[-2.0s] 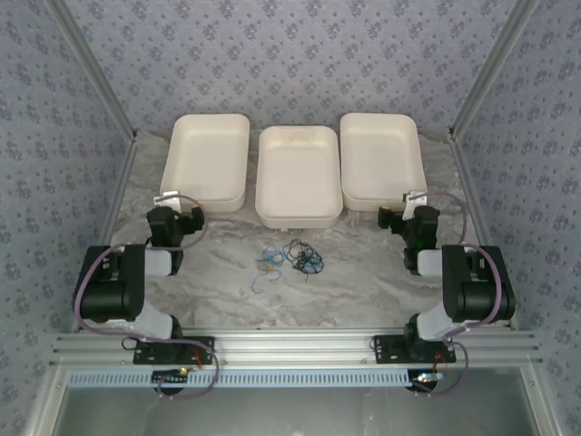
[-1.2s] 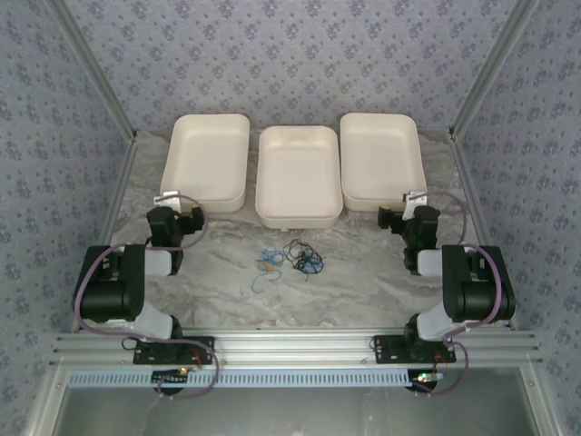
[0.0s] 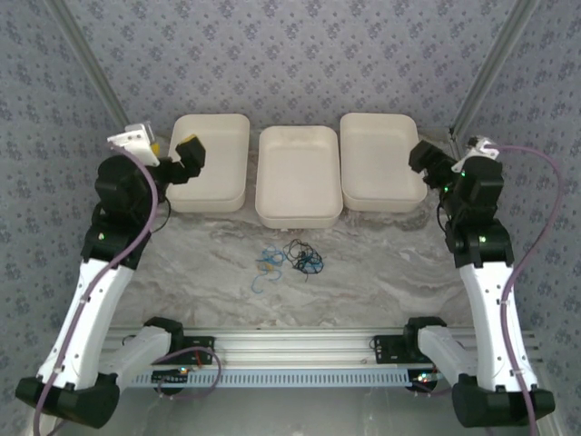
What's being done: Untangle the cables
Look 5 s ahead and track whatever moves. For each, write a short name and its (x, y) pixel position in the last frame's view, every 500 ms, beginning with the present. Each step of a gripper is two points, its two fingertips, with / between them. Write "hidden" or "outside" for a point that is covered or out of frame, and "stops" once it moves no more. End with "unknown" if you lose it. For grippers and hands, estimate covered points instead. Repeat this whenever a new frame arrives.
blue cable: (266, 272) (266, 272) (266, 272) (266, 272) hidden hidden hidden hidden hidden (254, 233) (263, 224)
blue cable: (272, 259) (272, 259) (272, 259) (272, 259) hidden hidden hidden hidden hidden (311, 234) (338, 223)
yellow cable: (267, 267) (267, 267) (267, 267) (267, 267) hidden hidden hidden hidden hidden (320, 234) (335, 224)
robot's left gripper: (161, 145)/(196, 138) (240, 244)/(263, 245) (242, 277)/(259, 279) (249, 282)/(259, 283) (248, 275)/(248, 275) (246, 277)/(246, 277) (246, 277)/(246, 277) (229, 266)/(230, 266) (195, 241)/(196, 240) (183, 240)/(183, 240) (169, 237)/(169, 237)
robot's right gripper: (424, 145)/(453, 163) (320, 230)/(355, 227) (300, 259)/(327, 255) (291, 274)/(309, 272) (272, 276)/(283, 276) (268, 274)/(281, 273) (273, 270)/(277, 270) (280, 262)/(280, 262) (315, 239)/(315, 239) (356, 227)/(356, 227) (387, 219)/(387, 219)

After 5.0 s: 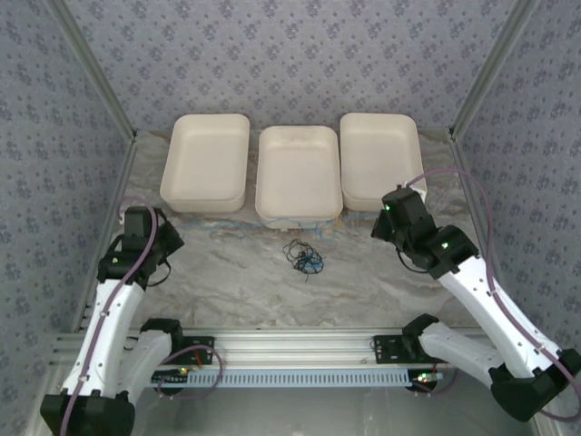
blue cable: (263, 224) (265, 221) (267, 223) (280, 214) (298, 203) (301, 209) (309, 206) (326, 200) (337, 193) (351, 179) (351, 175)
blue cable: (338, 223) (350, 222) (352, 226) (356, 234) (372, 238) (377, 236) (365, 242) (342, 255) (333, 255) (342, 265) (343, 256)
yellow cable: (335, 224) (350, 219) (353, 222) (358, 233) (374, 242) (384, 240) (371, 244) (348, 254) (341, 258) (336, 263) (335, 260)
robot's left gripper: (169, 237)/(169, 237) (165, 234)/(165, 234) (168, 232)/(168, 232) (207, 194)/(208, 194) (234, 170)/(234, 170) (199, 189)/(200, 189) (275, 176)/(276, 176) (325, 142)/(326, 142) (338, 133)/(338, 133) (357, 108)/(357, 108) (358, 106)/(358, 107)
robot's right gripper: (387, 220)/(387, 220) (406, 219)/(406, 220) (408, 221)/(408, 221) (399, 237)/(399, 237) (424, 241)/(425, 241) (427, 227)/(427, 227) (406, 238)/(419, 250) (385, 221)/(395, 242) (369, 216)/(373, 236) (367, 229)/(380, 240) (338, 241)/(360, 232)

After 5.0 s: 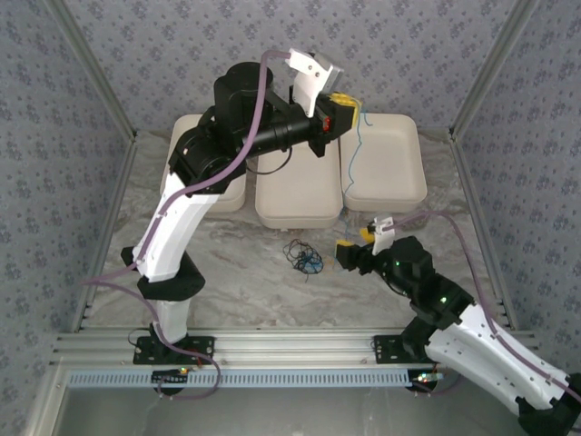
blue cable: (351, 175) (350, 175) (348, 172) (346, 167) (304, 169) (253, 173) (258, 170) (262, 167) (242, 166) (221, 165) (198, 162)
blue cable: (343, 256) (341, 256) (343, 253) (347, 246) (296, 259) (232, 276) (251, 263) (267, 252) (251, 257) (243, 259) (249, 254)
yellow cable: (335, 260) (337, 257) (340, 252) (343, 246) (296, 264) (237, 289) (258, 275) (274, 262) (254, 266) (241, 269) hidden
robot's left gripper: (358, 106)/(358, 107) (357, 109)/(357, 109) (335, 109)/(336, 109) (313, 99)/(313, 100) (271, 69)/(272, 69) (247, 60)/(247, 60) (233, 83)/(233, 84) (230, 79)/(230, 80) (220, 76)/(221, 76) (208, 75)/(208, 75) (149, 47)/(150, 47)
robot's right gripper: (338, 241)/(360, 232) (332, 226)/(350, 218) (352, 202)/(352, 202) (359, 205)/(359, 205) (342, 212)/(350, 211) (344, 217)/(352, 216) (283, 269)/(301, 251) (265, 271)/(283, 251) (246, 269)/(265, 248) (242, 261)/(250, 253) (259, 260)/(259, 260)

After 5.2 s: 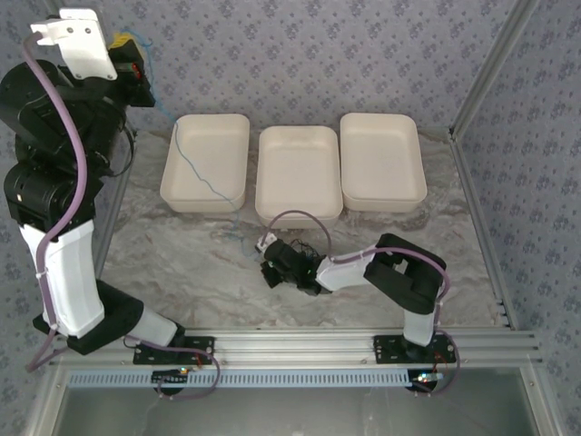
blue cable: (189, 161) (176, 154) (193, 145) (209, 136) (194, 122) (170, 101) (185, 102) (190, 129) (201, 149) (205, 166) (205, 166)
blue cable: (251, 252) (261, 244) hidden hidden hidden (274, 255) stops
black and blue cable tangle: (306, 258) (315, 259) hidden hidden hidden (320, 260) stops
robot's left gripper: (125, 38)/(126, 38) (75, 27)/(76, 27) (73, 19)/(74, 19) (138, 33)/(139, 33) (154, 28)/(155, 28) (130, 2)/(130, 2) (121, 19)/(122, 18) (175, 75)/(176, 74) (210, 144)/(211, 144) (199, 178)/(210, 171) (182, 174)/(197, 165)
robot's right gripper: (266, 263)/(266, 263) (283, 259)/(283, 259) (288, 257)/(289, 257) (261, 254)/(281, 242) (272, 239)/(292, 224) (281, 240)/(301, 225) (289, 245)/(309, 231) (300, 244)/(320, 231) (303, 242)/(323, 230) (304, 242)/(325, 229) (307, 243)/(328, 232)

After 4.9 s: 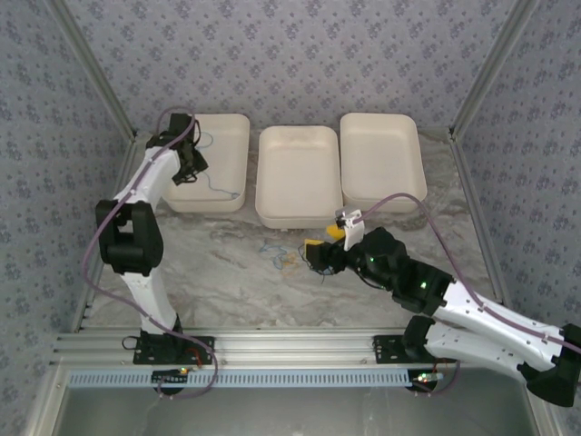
blue cable: (274, 255) (274, 255) (273, 255) (268, 251) (263, 248) (248, 250) (228, 254) (219, 258) (217, 261) (215, 263) (223, 242)
yellow cable: (290, 262) (290, 262) (289, 261) (285, 261) (280, 260) (265, 259) (242, 257) (231, 257) (228, 260) (225, 262) (236, 250)
robot's left gripper: (182, 177)/(197, 168) (218, 200)/(232, 192) (250, 261)/(261, 243) (263, 256)/(265, 243) (262, 247)/(262, 246) (219, 231)/(219, 231) (211, 240)/(211, 239) (202, 242)/(202, 242) (201, 246)/(201, 245) (200, 246)/(200, 246) (210, 233)/(210, 232)
robot's right gripper: (306, 242)/(327, 231) (296, 259)/(315, 249) (294, 263)/(309, 258) (293, 264)/(308, 258) (294, 268)/(309, 262) (279, 270)/(292, 263) (247, 269)/(262, 259) (230, 257)/(242, 252) (229, 253)/(238, 253) (230, 260)/(235, 260) (236, 253)/(236, 253)

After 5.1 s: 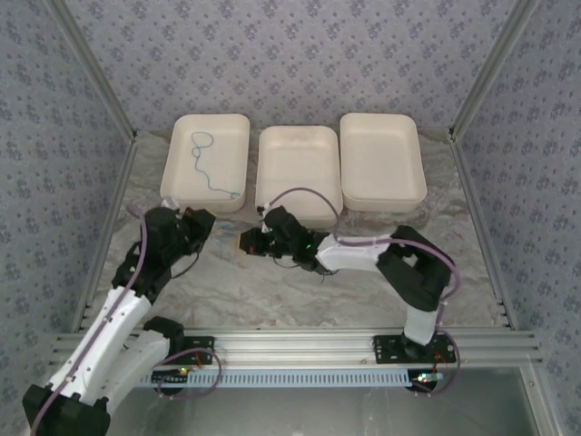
blue cable: (224, 238) (184, 194) (200, 194) (212, 190) (218, 197) (218, 198) (219, 198) (222, 201) (251, 219) (270, 231) (264, 227)
yellow cable: (239, 248) (306, 226) (273, 236) hidden (274, 261) stops
robot's left gripper: (213, 216)/(213, 215) (181, 187)/(181, 186) (191, 178)/(192, 178) (204, 169)/(204, 169) (211, 178)/(212, 178) (212, 179)/(212, 178) (211, 179)/(211, 179) (211, 182)/(211, 181) (208, 221)/(222, 204) (220, 235)/(229, 213) (231, 253)/(226, 225)
robot's right gripper: (240, 242)/(240, 242) (312, 213)/(312, 213) (279, 228)/(279, 228) (256, 255)/(269, 254) (250, 233)/(265, 228) (234, 216)/(248, 213) (231, 208)/(238, 207) (232, 206)/(232, 206) (268, 199)/(268, 199) (282, 200)/(283, 200) (274, 191)/(274, 191)

